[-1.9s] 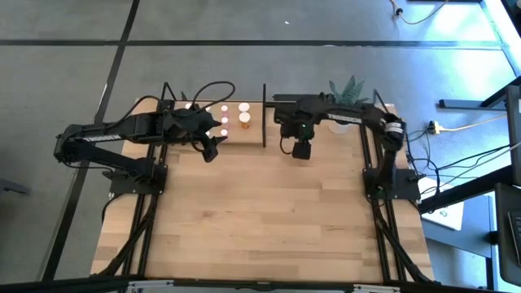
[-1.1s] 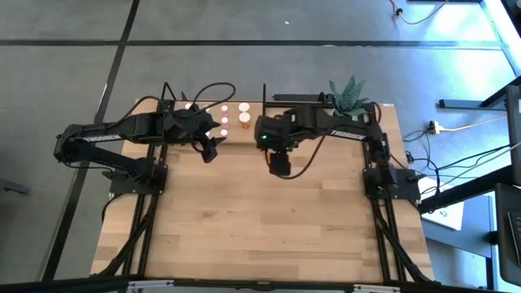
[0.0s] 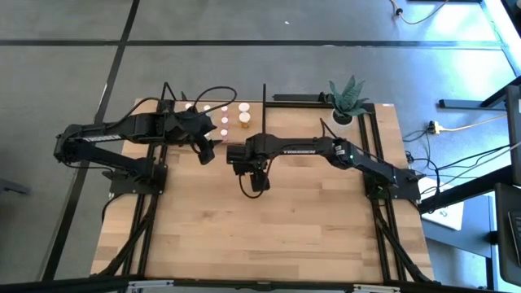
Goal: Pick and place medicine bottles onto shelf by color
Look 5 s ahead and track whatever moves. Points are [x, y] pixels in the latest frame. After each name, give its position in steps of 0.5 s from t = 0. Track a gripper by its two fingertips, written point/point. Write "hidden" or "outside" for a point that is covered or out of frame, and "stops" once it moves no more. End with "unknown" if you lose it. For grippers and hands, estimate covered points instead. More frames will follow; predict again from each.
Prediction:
robot's left gripper: [217, 129]/[222, 141] [216, 129]/[221, 141] [217, 131]/[222, 143] [217, 130]/[222, 143] [217, 130]/[222, 143] [217, 131]/[222, 143] [220, 151]/[220, 165] [243, 167]/[242, 180] [251, 166]/[251, 179] stops
robot's right gripper: [257, 177]/[255, 166] [254, 177]/[252, 167] [254, 178]/[252, 168] [254, 179]/[253, 169] [254, 179]/[251, 166] [257, 175]/[255, 162] [265, 167]/[265, 152] [280, 166]/[278, 149] [304, 159]/[301, 141] [304, 163]/[302, 146] [303, 164]/[301, 146]

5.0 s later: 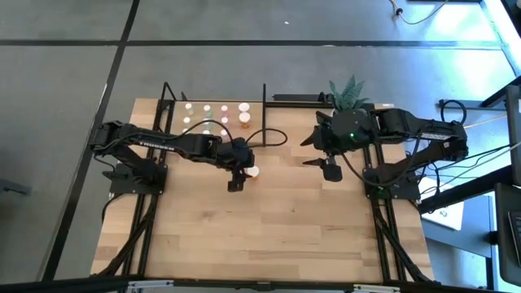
robot's left gripper: [252, 164]/[252, 176] [252, 168]/[252, 181] [254, 162]/[255, 181] [254, 163]/[255, 182] [255, 164]/[256, 183] [255, 166]/[255, 179] [255, 168]/[255, 177] [254, 166]/[255, 175] [247, 143]/[250, 152] [245, 132]/[249, 140] [243, 127]/[248, 135]

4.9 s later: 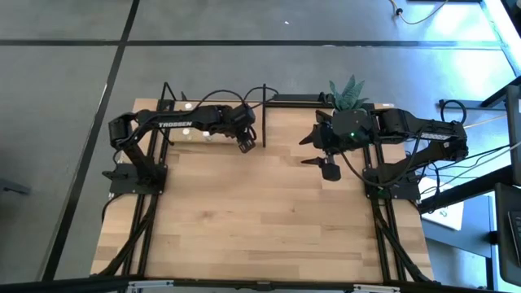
robot's left gripper: [244, 128]/[249, 135] [243, 130]/[248, 137] [243, 130]/[249, 137] [243, 130]/[249, 136] [243, 131]/[249, 137] [242, 130]/[249, 137] [240, 128]/[250, 138] [237, 124]/[246, 137] [219, 132]/[224, 145] [195, 130]/[195, 131] [172, 129]/[172, 129]
robot's right gripper: [301, 163]/[300, 145] [299, 156]/[299, 138] [299, 156]/[299, 138] [299, 156]/[299, 138] [299, 156]/[299, 138] [299, 153]/[300, 135] [299, 153]/[300, 135] [299, 153]/[299, 135] [297, 152]/[298, 134] [286, 144]/[289, 126] [296, 128]/[297, 123]

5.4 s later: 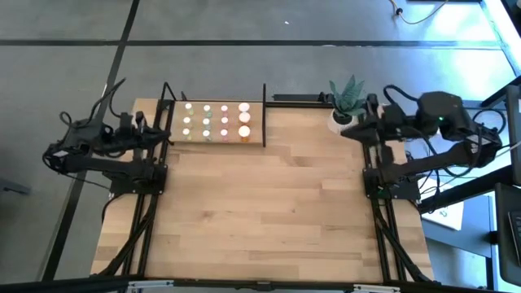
robot's left gripper: [172, 134]/[172, 134] [179, 136]/[179, 136] [184, 139]/[184, 139] [199, 150]/[199, 150] [206, 160]/[206, 160] [207, 164]/[207, 164] stops
robot's right gripper: [338, 132]/[338, 132] [382, 139]/[382, 139] [388, 139]/[388, 139] [362, 151]/[362, 151] [337, 168]/[337, 168] [328, 173]/[328, 173] stops

